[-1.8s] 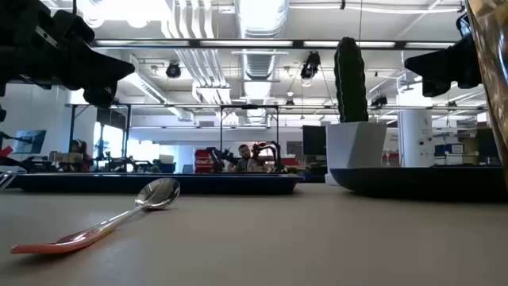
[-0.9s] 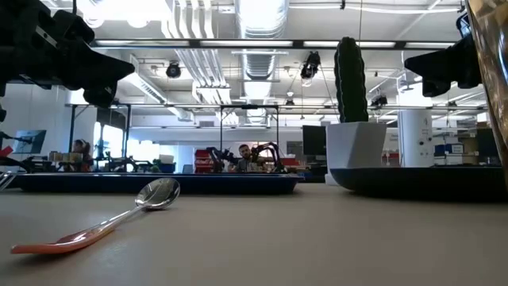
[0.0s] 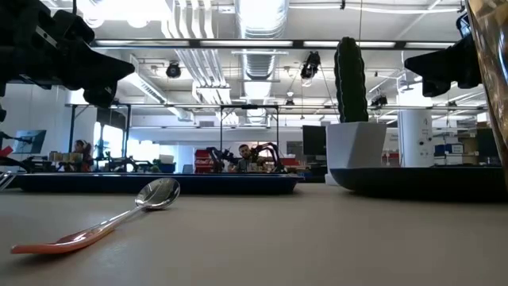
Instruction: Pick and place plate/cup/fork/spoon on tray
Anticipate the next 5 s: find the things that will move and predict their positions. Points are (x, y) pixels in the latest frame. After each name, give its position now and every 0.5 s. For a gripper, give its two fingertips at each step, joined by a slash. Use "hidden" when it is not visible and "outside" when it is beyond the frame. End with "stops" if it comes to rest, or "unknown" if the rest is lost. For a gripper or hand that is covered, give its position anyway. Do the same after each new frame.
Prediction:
robot's left gripper: (134, 78)/(134, 78) (134, 78)/(134, 78) (135, 72)/(135, 72) (135, 18)/(135, 18) outside (162, 2)/outside (165, 15)/outside (148, 72)/(147, 56) (154, 85)/(153, 78) (76, 103)/(76, 97) (11, 130)/(12, 124)

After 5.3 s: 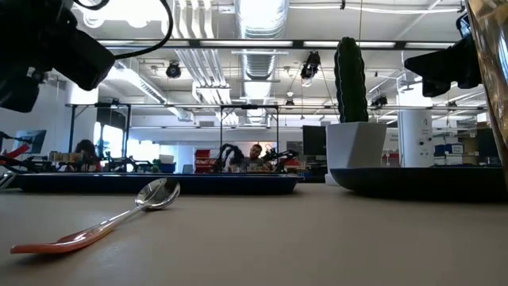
robot's left gripper: outside (58, 88)/(60, 81) (20, 79)/(20, 75) (12, 41)/(11, 32) outside outside outside outside outside outside outside

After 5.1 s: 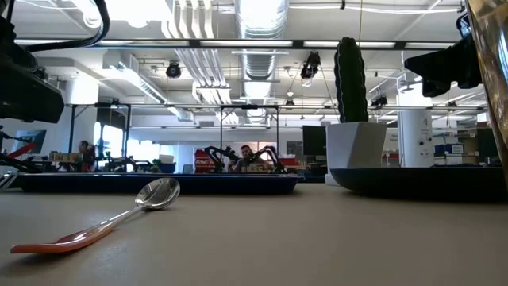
silver fork: (4, 182) (7, 186) (10, 190) (38, 146) (130, 47) (173, 71) (152, 126) (120, 152) (89, 168) hidden hidden
robot's left gripper: outside outside outside (70, 128)/(70, 128) (134, 38)/(134, 38) (173, 69)/(173, 69) (153, 125)/(153, 125) (100, 150)/(100, 150) (85, 162)/(85, 162) (83, 182)/(83, 182) (87, 179)/(87, 179)

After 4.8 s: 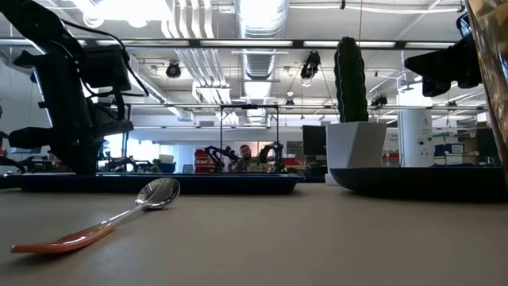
robot's left gripper: (84, 181)/(84, 181) (93, 175)/(93, 175) (97, 175)/(97, 175) (151, 113)/(151, 113) outside outside outside outside outside outside outside
robot's right gripper: (409, 88)/(409, 88) (409, 88)/(409, 88) (409, 88)/(409, 89) (409, 88)/(409, 88) (409, 88)/(409, 89) (409, 88)/(409, 88) (409, 74)/(409, 74) (427, 13)/(427, 13) outside outside outside

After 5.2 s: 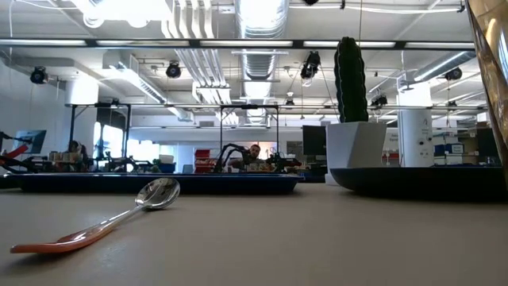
robot's left gripper: outside outside outside outside outside outside outside outside outside (102, 130)/(102, 130) (72, 173)/(72, 173)
robot's right gripper: outside outside (254, 7)/(254, 25) (212, 66)/(219, 82) (196, 84)/(211, 101) (143, 102)/(166, 124) (122, 109)/(148, 133) (69, 63)/(91, 91) outside outside outside

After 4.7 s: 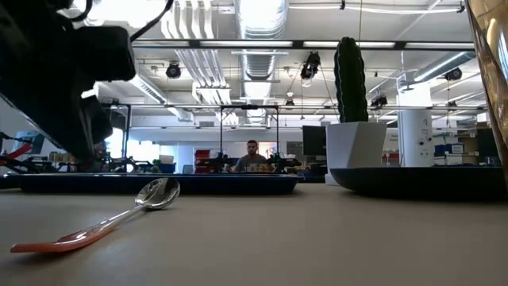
spoon with orange handle: (110, 220) (110, 220) (170, 216) (210, 212) (219, 210) (228, 208) (233, 207) stops
robot's left gripper: (88, 152)/(88, 152) (63, 201)/(63, 201) (121, 218)/(121, 218) (219, 191)/(219, 191) (240, 19)/(240, 19) outside outside stops
robot's right gripper: outside outside outside outside outside outside (243, 104)/(255, 120) (194, 139)/(211, 151) (188, 159)/(209, 171) (167, 162)/(191, 176) (172, 171)/(195, 184)

